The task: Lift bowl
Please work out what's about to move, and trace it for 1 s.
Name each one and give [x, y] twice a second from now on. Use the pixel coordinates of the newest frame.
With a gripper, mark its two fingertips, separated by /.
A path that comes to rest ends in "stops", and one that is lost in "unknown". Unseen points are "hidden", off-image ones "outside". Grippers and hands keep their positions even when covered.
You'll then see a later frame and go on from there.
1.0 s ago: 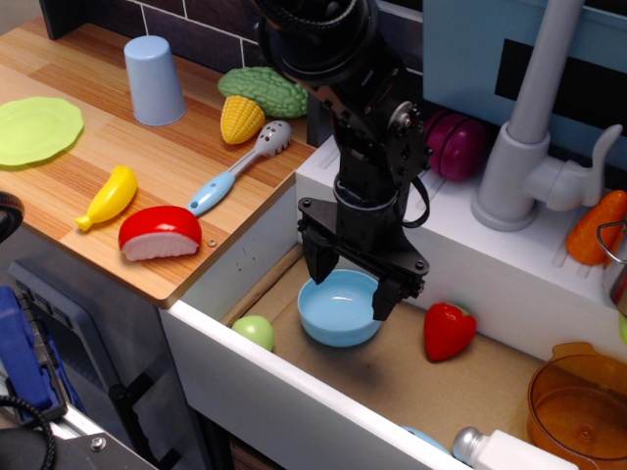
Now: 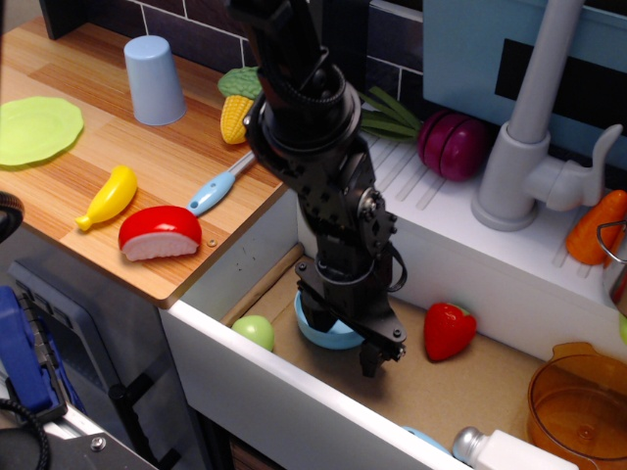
light blue bowl: [336, 311] [312, 313] [316, 269]
black robot gripper: [319, 332]/[368, 376] [338, 343]/[351, 355] [337, 298]/[350, 309]

